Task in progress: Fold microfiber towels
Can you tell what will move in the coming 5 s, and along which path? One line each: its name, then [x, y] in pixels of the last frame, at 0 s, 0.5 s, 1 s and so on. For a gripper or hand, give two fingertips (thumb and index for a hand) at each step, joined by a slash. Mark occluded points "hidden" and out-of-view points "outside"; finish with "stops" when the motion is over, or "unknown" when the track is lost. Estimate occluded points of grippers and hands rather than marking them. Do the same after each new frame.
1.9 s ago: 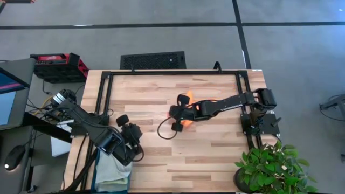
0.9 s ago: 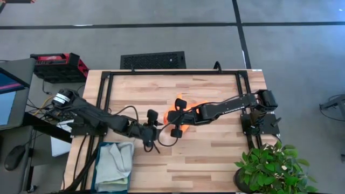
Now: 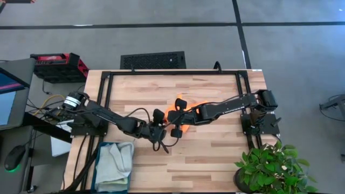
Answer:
orange microfiber towel: [182, 113] [181, 114] [178, 115] [176, 115] [176, 115] [176, 115] [176, 115] [175, 115] [174, 114] [175, 106] [177, 84]
robot's left gripper: [167, 121]/[166, 125] [165, 119]/[164, 121] [157, 119]/[157, 119] [152, 122]/[152, 122] [152, 122]/[152, 122] [152, 123]/[152, 123] [152, 124]/[152, 124] [152, 124]/[152, 124] [149, 119]/[149, 119] [151, 101]/[151, 101] [139, 73]/[139, 73]
robot's right gripper: [168, 118]/[168, 118] [168, 118]/[168, 118] [181, 123]/[181, 122] [188, 138]/[187, 134] [191, 140]/[188, 134] [190, 136]/[188, 131] [188, 132]/[186, 128] [187, 129]/[187, 128] [191, 123]/[191, 123] [197, 101]/[197, 101] [211, 72]/[211, 72]

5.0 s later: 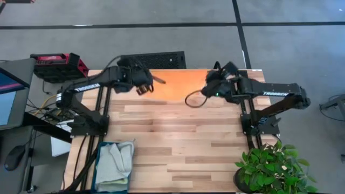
orange microfiber towel: [177, 84] [149, 93] [152, 99] [164, 111] [162, 112] [159, 111] [156, 110] [155, 109] [167, 105] [168, 95] [174, 81]
hand on the right: outside outside outside outside outside outside outside [238, 8]/[241, 11] [162, 3]/[165, 5] [110, 7]/[113, 10] [72, 21]/[74, 24]
robot's left gripper: [139, 73]/[139, 73] [145, 80]/[145, 80] [150, 88]/[150, 88] [154, 94]/[154, 94] [159, 98]/[159, 98] [160, 96]/[160, 96] [153, 92]/[153, 92] [149, 88]/[149, 88] [142, 93]/[142, 93] [141, 85]/[141, 85] [151, 72]/[151, 72]
robot's right gripper: [211, 72]/[211, 72] [209, 77]/[209, 77] [182, 100]/[183, 96] [163, 102]/[164, 93] [161, 100]/[162, 93] [164, 103]/[165, 97] [166, 104]/[167, 99] [170, 104]/[170, 103] [182, 94]/[183, 94] [192, 80]/[192, 80] [198, 70]/[198, 70]

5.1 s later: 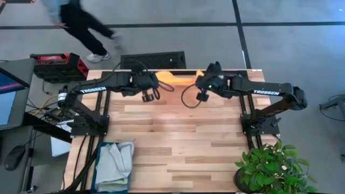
orange microfiber towel: [175, 79] [170, 101] [171, 108] [171, 108] [171, 105] [171, 102] [170, 102] stops
hand on the right: [65, 24]/[67, 27] [17, 32]/[16, 36] outside outside outside outside outside outside outside outside outside
robot's left gripper: [150, 78]/[150, 78] [144, 112]/[144, 112] [143, 128]/[143, 128] [145, 118]/[145, 118] [147, 103]/[147, 103] [147, 96]/[147, 96] [146, 93]/[146, 93] [146, 92]/[146, 92] [143, 87]/[146, 90] [147, 95]/[149, 99] [148, 101]/[151, 105]
robot's right gripper: [199, 77]/[199, 77] [197, 107]/[197, 107] [197, 123]/[197, 123] [198, 116]/[198, 116] [199, 101]/[199, 100] [198, 92]/[198, 92] [197, 92]/[197, 91] [195, 94]/[197, 91] [193, 95]/[196, 88] [196, 111]/[195, 103] [200, 106]/[200, 98]

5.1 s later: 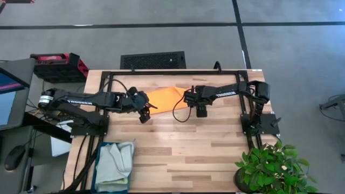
orange microfiber towel: [168, 100] [167, 100] [163, 100] [159, 100] [155, 101] stops
robot's left gripper: [148, 101]/[151, 106] [148, 103]/[151, 107] [149, 106]/[151, 111] [149, 108]/[151, 113] [149, 109]/[151, 113] [146, 108]/[148, 112] [146, 108]/[148, 113] [144, 108]/[146, 112] [146, 114]/[147, 119] [152, 113]/[152, 118] [151, 111]/[152, 115]
robot's right gripper: [200, 105]/[200, 98] [200, 102]/[200, 101] [189, 97]/[189, 97] [166, 100]/[166, 99] [151, 95]/[151, 95] [146, 98]/[146, 97] [146, 100]/[145, 94] [151, 102]/[151, 93] [158, 118]/[157, 109] [159, 121]/[158, 112] [161, 120]/[160, 111]

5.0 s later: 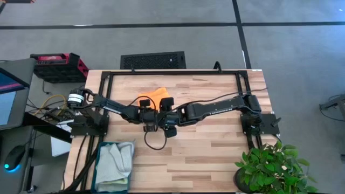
orange microfiber towel: [154, 103] [153, 103] [144, 115] [126, 133] [119, 144] [114, 156] [110, 164] stops
robot's left gripper: [151, 111]/[152, 115] [150, 115]/[150, 115] [142, 122]/[142, 122] [124, 137]/[124, 137] [113, 157]/[113, 157] [109, 176]/[109, 176] [112, 178]/[113, 180] [106, 178]/[108, 182] [126, 137]/[126, 139] [126, 115]/[126, 115] [123, 114]/[123, 114]
robot's right gripper: [161, 120]/[160, 111] [171, 110]/[171, 101] [177, 104]/[178, 94] [177, 104]/[178, 94] [177, 104]/[179, 94] [177, 104]/[179, 95] [177, 104]/[179, 95] [178, 104]/[179, 95] [190, 95]/[190, 90] [209, 96]/[209, 96] [213, 110]/[213, 110]

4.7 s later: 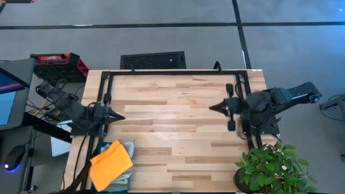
hand on the left: outside outside outside outside outside outside [11, 190]/[1, 186] [17, 170]/[8, 163] [20, 162]/[10, 155] stops
robot's left gripper: [126, 118]/[126, 118] [121, 113]/[121, 113] [126, 113]/[126, 113] [132, 117]/[132, 117] [132, 112]/[132, 112] stops
robot's right gripper: [209, 107]/[209, 106] [214, 111]/[214, 111] [211, 117]/[211, 116] [211, 125]/[211, 124] stops

